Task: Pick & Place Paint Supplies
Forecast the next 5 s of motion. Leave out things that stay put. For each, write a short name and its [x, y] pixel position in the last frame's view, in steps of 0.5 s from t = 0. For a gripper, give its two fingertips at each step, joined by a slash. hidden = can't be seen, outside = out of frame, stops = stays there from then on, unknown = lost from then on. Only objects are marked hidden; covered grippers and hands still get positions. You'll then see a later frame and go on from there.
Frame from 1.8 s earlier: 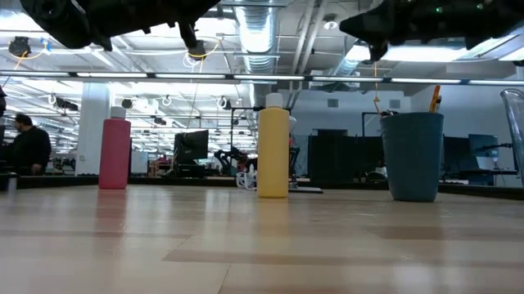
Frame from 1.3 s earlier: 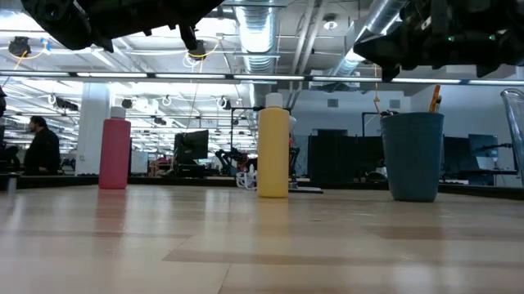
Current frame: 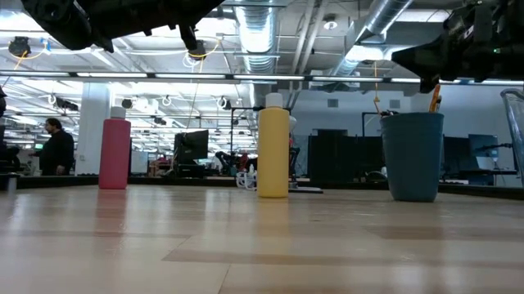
robot's left gripper: outside outside outside outside outside outside [223, 15]/[223, 15] outside outside outside [150, 8]/[150, 8]
robot's right gripper: [388, 58]/[388, 58] [390, 57]/[390, 57] [390, 63]/[390, 63] [400, 46]/[400, 46] [407, 45]/[407, 45] [402, 59]/[402, 59] [400, 69]/[400, 69] [397, 87]/[397, 87] stops

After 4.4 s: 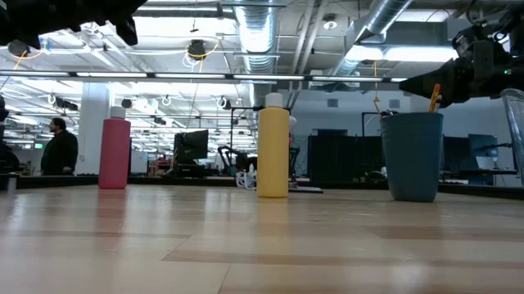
robot's left gripper: outside outside [143, 12]/[143, 12] [134, 30]/[134, 30] [146, 68]/[146, 68] [150, 112]/[150, 112] [149, 124]/[149, 124] [149, 124]/[149, 124] stops

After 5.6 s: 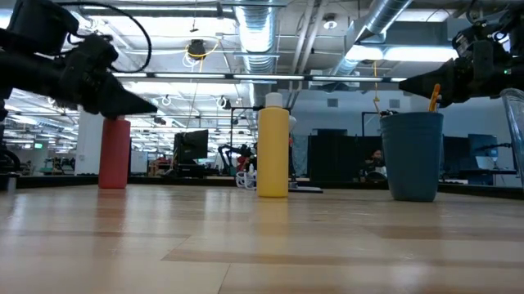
yellow paint bottle: [273, 147] [273, 147] [273, 147] [273, 147] [273, 147] [273, 147] [273, 147] [273, 147] [273, 147] [262, 146] [261, 147]
robot's left gripper: [154, 112]/[154, 112] outside outside outside outside [211, 14]/[210, 14] [205, 5]/[205, 5] stops
robot's right gripper: [397, 87]/[397, 87] [405, 39]/[405, 39] outside outside [393, 19]/[393, 19] [316, 33]/[316, 33] [297, 68]/[301, 74] [271, 71]/[282, 90] [270, 95]/[289, 111] [266, 118]/[286, 131] [252, 105]/[273, 122]

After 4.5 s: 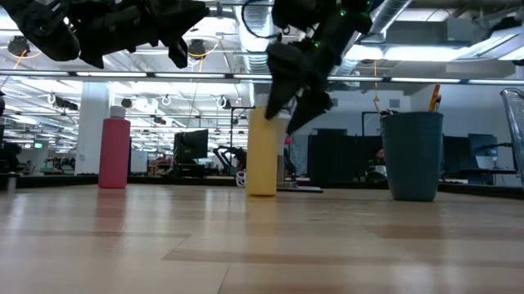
yellow paint bottle: [262, 146] [261, 147] [262, 147] [272, 134] [282, 121] [302, 97] [364, 24] hidden hidden hidden [522, 91]
robot's left gripper: [207, 7]/[207, 7] [207, 7]/[207, 7] [207, 7]/[207, 7] [206, 6]/[206, 6] [206, 6]/[206, 6] [206, 6]/[206, 6] [208, 3]/[208, 3] outside outside stops
robot's right gripper: [266, 118]/[286, 131] [252, 105]/[273, 122] [248, 124]/[269, 137] [246, 136]/[268, 147] [256, 138]/[267, 143] [281, 83]/[290, 90] outside/[345, 8] outside outside outside outside

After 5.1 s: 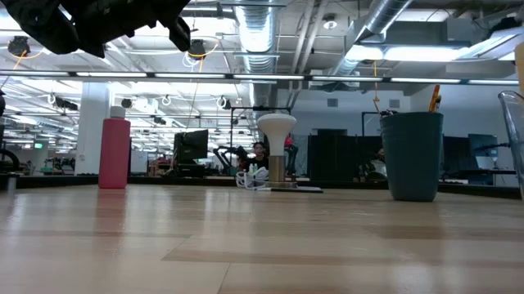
robot's left gripper: outside outside outside outside outside outside outside outside [239, 53]/[239, 53] [255, 97]/[255, 97] [248, 116]/[248, 116]
robot's right gripper: outside [521, 92]/outside [522, 84]/outside [488, 34]/[502, 43] [411, 1]/[419, 16] [347, 18]/[358, 25] outside outside [287, 4]/[289, 20] [285, 23]/[289, 35] [289, 32]/[293, 43]

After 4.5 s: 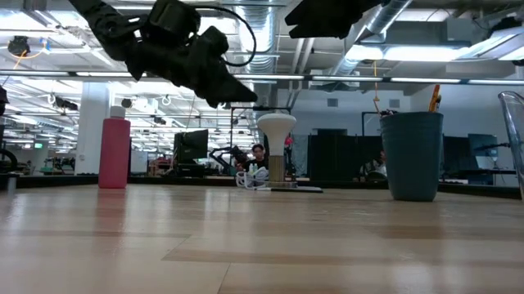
robot's left gripper: [255, 97]/[255, 97] [248, 116]/[248, 116] [265, 139]/[264, 139] [271, 160]/[271, 160] [263, 167]/[263, 168] [264, 173]/[264, 175] [271, 190]/[271, 192] [275, 173]/[276, 175] [273, 174]/[273, 175] [267, 185]/[268, 187] [261, 191]/[261, 193]
robot's right gripper: [285, 23]/[289, 35] [289, 32]/[293, 43] [290, 32]/[293, 44] [292, 41]/[296, 52] [291, 45]/[296, 55] [291, 45]/[296, 55] [292, 47]/[297, 57] [294, 51]/[299, 60] stops

